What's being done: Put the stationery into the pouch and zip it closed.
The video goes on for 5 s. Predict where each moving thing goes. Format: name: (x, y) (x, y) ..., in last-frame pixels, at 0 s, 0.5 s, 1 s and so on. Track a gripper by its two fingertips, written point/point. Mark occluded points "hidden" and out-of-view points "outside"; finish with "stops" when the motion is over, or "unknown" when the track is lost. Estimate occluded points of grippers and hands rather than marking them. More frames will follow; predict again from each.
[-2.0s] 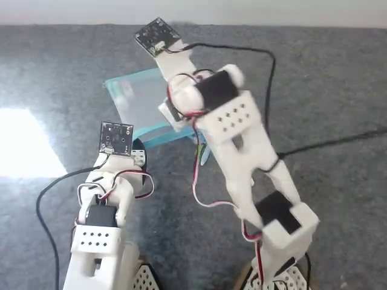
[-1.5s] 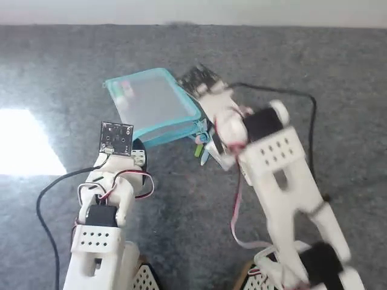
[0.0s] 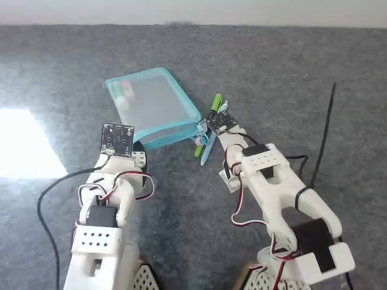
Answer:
translucent pouch with blue zipper: (152, 109) (152, 109) (152, 109) (152, 109) (152, 109) (152, 109) (152, 109) (148, 108) (142, 107) (132, 107) (132, 107)
white and lavender pen: hidden (228, 148) (230, 150) (211, 141) (191, 133) (172, 124) (169, 123) (155, 112) (140, 101) (137, 97) (137, 97)
left gripper: (134, 140)/(138, 140) (134, 140)/(138, 140) (134, 140)/(138, 140) (134, 140)/(138, 140) (134, 140)/(138, 140) (134, 140)/(138, 140) (134, 140)/(138, 140) (119, 129)/(123, 130) (104, 118)/(109, 119) (90, 123)/(95, 124) (91, 123)/(96, 124)
right gripper: (226, 156)/(241, 149) (229, 154)/(234, 151) (232, 158)/(238, 155) (212, 148)/(218, 144) (193, 139)/(199, 134) (174, 129)/(179, 124) (191, 119)/(204, 109) (213, 125)/(232, 117) (216, 134)/(234, 127) (207, 134)/(223, 129) (206, 133)/(222, 129)

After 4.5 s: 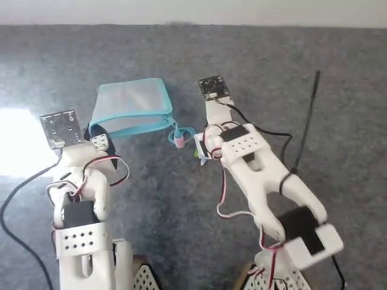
translucent pouch with blue zipper: (132, 107) (132, 107) (132, 107) (134, 107) (134, 107) (136, 107) (142, 107) (148, 107) (152, 108) (150, 104) (153, 106)
white and lavender pen: (137, 97) (137, 97) (137, 97) (137, 97) (137, 97) (137, 97) (143, 96) (148, 95) (151, 95) (150, 92) (150, 95)
light blue pen: (214, 133) (214, 133) (214, 134) (214, 133) (220, 132) (224, 135) (203, 149) (185, 162) (178, 147) (162, 117) (154, 115)
left gripper: (90, 123)/(95, 124) (91, 123)/(96, 124) (91, 124)/(97, 125) (94, 124)/(99, 125) (95, 124)/(101, 125) (97, 127)/(103, 128) (115, 131)/(120, 132) (127, 133)/(131, 134) (131, 134)/(136, 135) (134, 133)/(139, 134) (135, 135)/(140, 136)
right gripper: (207, 134)/(223, 129) (206, 133)/(222, 129) (206, 133)/(222, 129) (209, 131)/(220, 129) (216, 130)/(224, 129) (220, 132)/(227, 130) (202, 151)/(208, 147) (183, 164)/(188, 159) (174, 148)/(180, 142) (164, 121)/(169, 116) (164, 111)/(177, 102)

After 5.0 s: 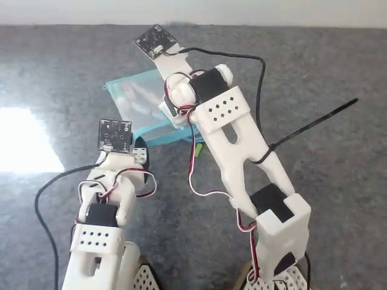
translucent pouch with blue zipper: (153, 106) (140, 111) (140, 111) (140, 111) (140, 111) (142, 110) stops
white and lavender pen: (150, 95) (144, 98) (144, 98) (144, 98) (144, 98) (145, 98) (147, 97) (148, 97) (144, 94) (141, 93) (140, 96)
light blue pen: (154, 115) (144, 112) (144, 112) (144, 112) (144, 112) (146, 112) (148, 111) (149, 111) (144, 108) (142, 108) (141, 109)
green and black marker: (208, 125) (208, 125) (207, 125) (212, 123) (221, 119) (210, 134) (189, 160) (171, 151) (164, 124) (155, 114) (156, 111)
left gripper: (135, 135)/(140, 136) (103, 133)/(109, 135) (103, 133)/(108, 135) (102, 133)/(108, 135) (102, 133)/(108, 135) (107, 133)/(112, 134) (112, 132)/(117, 134) (115, 132)/(120, 134) (117, 132)/(122, 133) (117, 132)/(122, 133) (114, 127)/(120, 127)
right gripper: (164, 111)/(177, 102) (204, 108)/(221, 103) (198, 118)/(215, 114) (203, 123)/(217, 120) (217, 119)/(224, 117) (206, 134)/(212, 130) (184, 160)/(190, 155) (167, 151)/(172, 146) (159, 125)/(165, 120) (159, 111)/(173, 103) (212, 111)/(229, 105)

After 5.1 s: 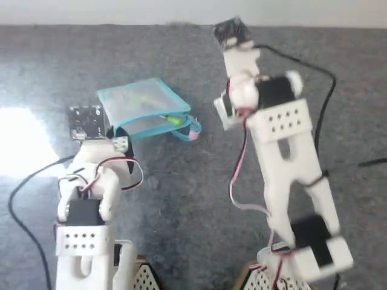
translucent pouch with blue zipper: (143, 109) (151, 115) (149, 118) (155, 120) (158, 123) (166, 129) (172, 134) (175, 137) (180, 138) (186, 140) (185, 133)
white and lavender pen: (140, 97) (139, 111) (135, 114) (138, 112) (139, 115) (147, 121) (153, 125) (156, 127) (164, 128) (171, 130) (171, 125)
light blue pen: (140, 109) (146, 117) (143, 121) (149, 121) (151, 123) (160, 130) (166, 135) (168, 137) (172, 137) (178, 135) (180, 131)
green and black marker: (156, 110) (157, 112) (155, 115) (162, 117) (166, 119) (175, 125) (181, 131) (183, 134) (187, 133) (182, 133) (185, 125)
left gripper: (113, 126)/(119, 126) (107, 104)/(113, 105) (103, 106)/(109, 108) (109, 105)/(115, 107) (112, 107)/(118, 110) (121, 112)/(126, 115) (128, 115)/(134, 118) (133, 117)/(138, 121) (142, 122)/(148, 125) (135, 119)/(152, 124) (114, 112)/(163, 131)
right gripper: (223, 111)/(240, 105) (238, 152)/(255, 145) (238, 149)/(252, 142) (229, 134)/(243, 127) (207, 139)/(232, 113) (202, 152)/(232, 114) (205, 160)/(233, 123) (201, 162)/(227, 125) (198, 160)/(215, 129) (206, 159)/(214, 144) (206, 157)/(215, 142)

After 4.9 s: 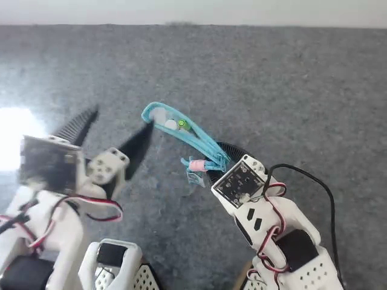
translucent pouch with blue zipper: (186, 133) (184, 131) (184, 132) (189, 128) (188, 129) (184, 123) (183, 117) (186, 111) (187, 108) (188, 108) (183, 110)
green and black marker: (185, 126) (183, 124) (184, 125) (187, 121) (187, 121) (186, 118) (184, 112) (182, 103) (181, 99) (182, 98) (179, 101)
left gripper: (99, 105)/(154, 120) (175, 139)/(200, 178) (178, 137)/(204, 166) (195, 146)/(206, 158) (196, 143)/(203, 152) (189, 138)/(202, 156) (186, 136)/(204, 160) (187, 137)/(210, 163) (186, 133)/(211, 159) (182, 125)/(208, 151) (193, 127)/(198, 136)
right gripper: (207, 157)/(215, 143) (204, 155)/(213, 140) (205, 155)/(214, 141) (210, 152)/(218, 138) (209, 152)/(217, 140) (204, 147)/(214, 135) (203, 142)/(213, 130) (204, 136)/(215, 125) (205, 134)/(216, 123) (206, 134)/(217, 123) (202, 135)/(213, 124)

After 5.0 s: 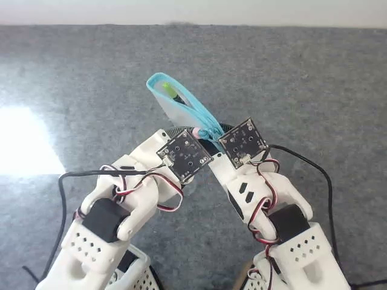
left gripper: (193, 127)/(198, 136) (186, 126)/(193, 132) (173, 135)/(195, 155) (177, 135)/(202, 162) (188, 131)/(206, 154) (188, 129)/(198, 138) (170, 117)/(178, 123) (152, 105)/(158, 108) (167, 120)/(184, 137) (182, 130)/(209, 155) (186, 122)/(208, 143)

